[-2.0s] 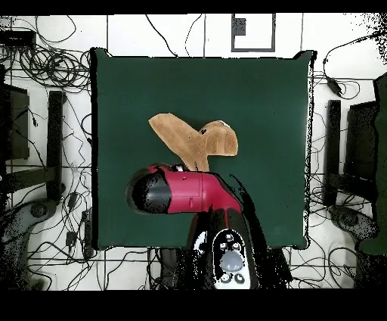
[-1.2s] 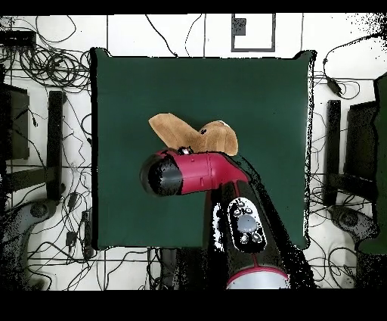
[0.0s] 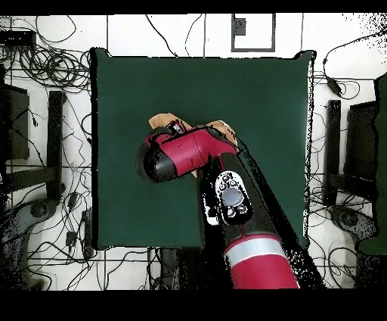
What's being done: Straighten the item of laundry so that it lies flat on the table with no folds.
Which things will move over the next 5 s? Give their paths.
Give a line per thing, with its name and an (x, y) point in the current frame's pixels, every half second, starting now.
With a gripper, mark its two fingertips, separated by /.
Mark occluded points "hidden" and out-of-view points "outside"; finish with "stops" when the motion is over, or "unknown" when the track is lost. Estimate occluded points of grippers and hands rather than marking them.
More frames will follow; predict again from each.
tan towel: (195, 144) (195, 144) (195, 144) (195, 144) (195, 145) (196, 145) (197, 145) (197, 145) (197, 144) (196, 145) (190, 154)
gripper: (168, 127)/(179, 121) (168, 127)/(178, 120) (168, 129)/(177, 122) (167, 133)/(176, 126) (170, 140)/(179, 133) (172, 140)/(181, 134) (174, 139)/(183, 133) (175, 136)/(182, 132) (178, 133)/(179, 133) (176, 135)/(177, 135) (165, 152)/(165, 152)

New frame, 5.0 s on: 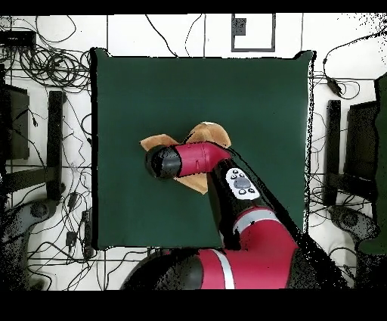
tan towel: (189, 154) (183, 164) (179, 169) (178, 170) (178, 170) (179, 169) (179, 170) (180, 170) (184, 170) (192, 164) (193, 163)
gripper: (165, 152)/(165, 152) (157, 169)/(158, 169) (155, 177)/(156, 176) (155, 179)/(156, 179) (150, 179)/(160, 176) (150, 175)/(161, 171) (151, 161)/(163, 158) (154, 164)/(166, 161) (169, 165)/(180, 162) (196, 150)/(208, 148) (212, 135)/(225, 133)

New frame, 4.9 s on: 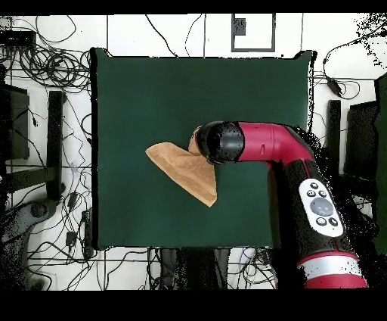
gripper: (211, 137)/(223, 135) (213, 127)/(226, 125) (214, 127)/(227, 125) (228, 134)/(241, 132) (232, 137)/(245, 135) (223, 136)/(235, 133) (213, 137)/(224, 134) (211, 136)/(222, 133) (210, 138)/(220, 134) (209, 138)/(219, 135) (214, 135)/(216, 135)

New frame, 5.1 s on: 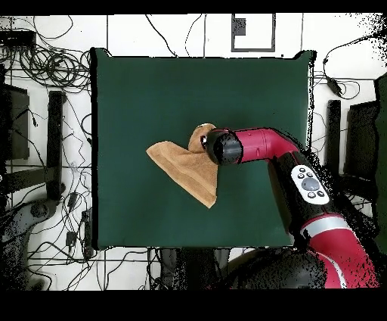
tan towel: (195, 162) (195, 162) (197, 162) (201, 160) (202, 159) (208, 157) (218, 153) (229, 150) (232, 148) stops
gripper: (215, 135)/(215, 135) (215, 135)/(215, 135) (222, 136)/(222, 136) (234, 133)/(234, 133) (236, 133)/(236, 133) (242, 134)/(242, 134) (256, 132)/(256, 132) (271, 134)/(271, 134) (265, 132)/(276, 126) (257, 123)/(269, 118) (244, 116)/(256, 112)

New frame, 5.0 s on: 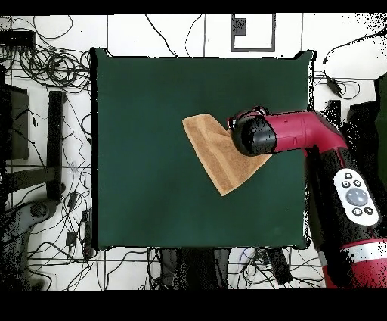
gripper: (242, 116)/(254, 111) (232, 117)/(243, 112) (230, 117)/(241, 113) (226, 116)/(238, 112) (212, 115)/(223, 112) (201, 121)/(212, 118) (200, 123)/(210, 120) (199, 124)/(209, 121) (189, 125)/(199, 121) (188, 123)/(188, 123) (189, 124)/(189, 124)

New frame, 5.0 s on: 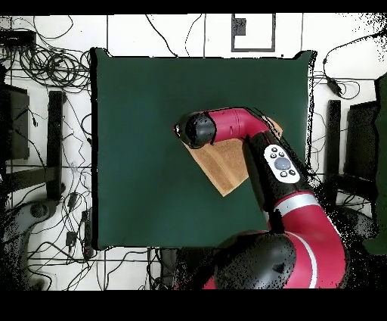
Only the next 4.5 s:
tan towel: (229, 150) (229, 150) (229, 150) (229, 150) (229, 150) (229, 151) (228, 151) (224, 152) (217, 153) (213, 154)
gripper: (189, 124)/(189, 124) (184, 126)/(194, 122) (185, 128)/(195, 124) (186, 129)/(196, 125) (188, 128)/(195, 125) (192, 126)/(192, 126) (191, 129)/(191, 129) (182, 138)/(182, 138) (170, 147)/(170, 147) (165, 156)/(165, 156)

